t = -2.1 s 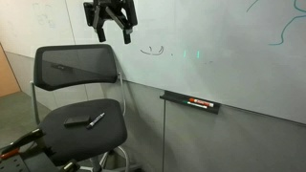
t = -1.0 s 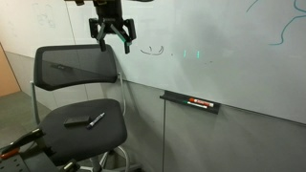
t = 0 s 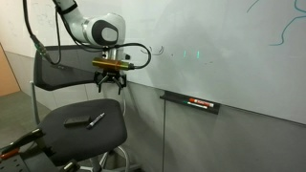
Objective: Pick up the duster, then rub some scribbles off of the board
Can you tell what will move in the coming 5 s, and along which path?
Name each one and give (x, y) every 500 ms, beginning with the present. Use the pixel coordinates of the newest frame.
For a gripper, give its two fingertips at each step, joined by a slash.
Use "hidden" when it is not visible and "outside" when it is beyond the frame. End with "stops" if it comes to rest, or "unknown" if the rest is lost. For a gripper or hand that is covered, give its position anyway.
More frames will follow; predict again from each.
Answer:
gripper: (119, 94)/(101, 92) (111, 98)/(93, 96) (105, 102)/(87, 99) (81, 114)/(67, 107) (83, 124)/(75, 115) (83, 128)/(76, 118) (70, 124)/(69, 115) (72, 124)/(74, 116) (76, 121)/(76, 114) (78, 122)/(77, 115) (80, 124)/(78, 118)

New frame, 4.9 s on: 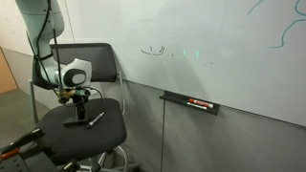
black whiteboard duster: (76, 121) (75, 123) (62, 120) (70, 104) (93, 84) (107, 66) (123, 54) (132, 52) (136, 53) (141, 54) (146, 56)
gripper: (80, 124)/(78, 118) (79, 124)/(77, 119) (66, 121)/(64, 117) (76, 103)/(71, 102) (98, 81)/(91, 83) (111, 61)/(105, 65) (125, 43)/(119, 49) (135, 48)/(130, 54) (138, 49)/(133, 55) (142, 51)/(136, 57) (148, 53)/(142, 58)

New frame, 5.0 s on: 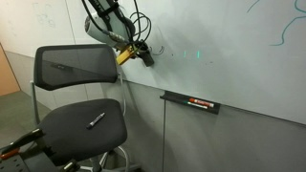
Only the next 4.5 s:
black whiteboard duster: (146, 56) (150, 56) (156, 54) (159, 56) (159, 56) (155, 69) (123, 90) (102, 106) (88, 117) (82, 118)
white marker with black cap: (96, 121) (96, 121) (96, 121) (96, 121) (96, 121) (96, 121) (96, 121) (94, 121) (90, 121) (87, 120)
gripper: (148, 53)/(142, 58) (153, 53)/(146, 57) (159, 52)/(152, 55) (162, 53)/(155, 55) (162, 54)/(156, 56) (159, 66)/(154, 69) (128, 87)/(123, 89) (107, 106)/(100, 107) (92, 117)/(83, 116) (78, 116)/(61, 114)

